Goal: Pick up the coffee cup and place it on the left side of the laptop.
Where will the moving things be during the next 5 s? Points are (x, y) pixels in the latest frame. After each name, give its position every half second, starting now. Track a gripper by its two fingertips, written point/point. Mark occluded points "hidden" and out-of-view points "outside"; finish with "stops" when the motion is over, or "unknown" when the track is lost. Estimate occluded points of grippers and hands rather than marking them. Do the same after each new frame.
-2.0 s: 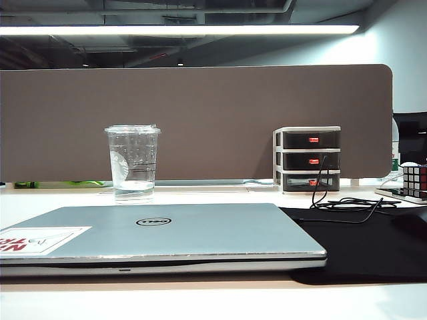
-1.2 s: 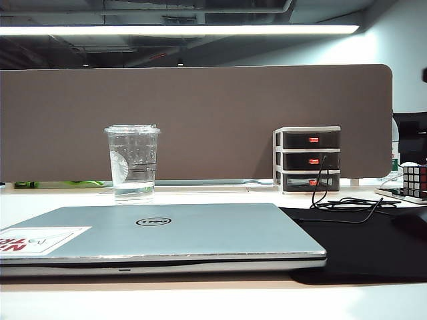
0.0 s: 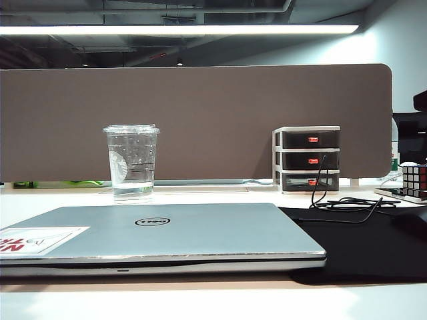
robot's left gripper: outside outside/(29, 40) outside/(40, 54) (19, 130)/(53, 129) (61, 135)/(85, 137) (100, 161)/(119, 165) (119, 165)/(136, 170) (125, 158)/(141, 162) (135, 165)/(152, 170) (139, 159)/(152, 164) (137, 159)/(147, 161)

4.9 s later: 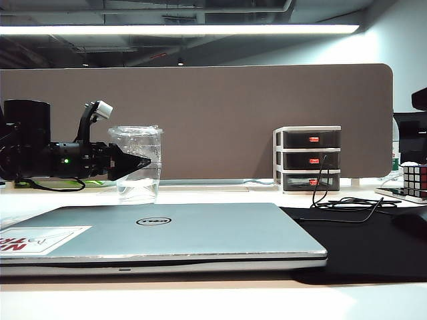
clear plastic coffee cup with lid: (137, 164) (105, 159) (59, 162) (15, 170) (5, 172) stops
robot's left gripper: (139, 159)/(149, 162) (117, 150)/(127, 149) (60, 151)/(71, 149) (14, 165)/(26, 165) outside/(9, 170) outside/(13, 169) outside outside outside outside outside

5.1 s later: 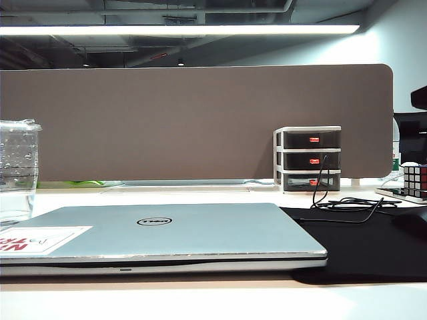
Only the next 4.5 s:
robot's right gripper: (414, 99)/(414, 99) (417, 102)/(417, 102) (421, 105)/(421, 105) (422, 105)/(422, 105) (422, 106)/(422, 106) outside outside outside outside outside

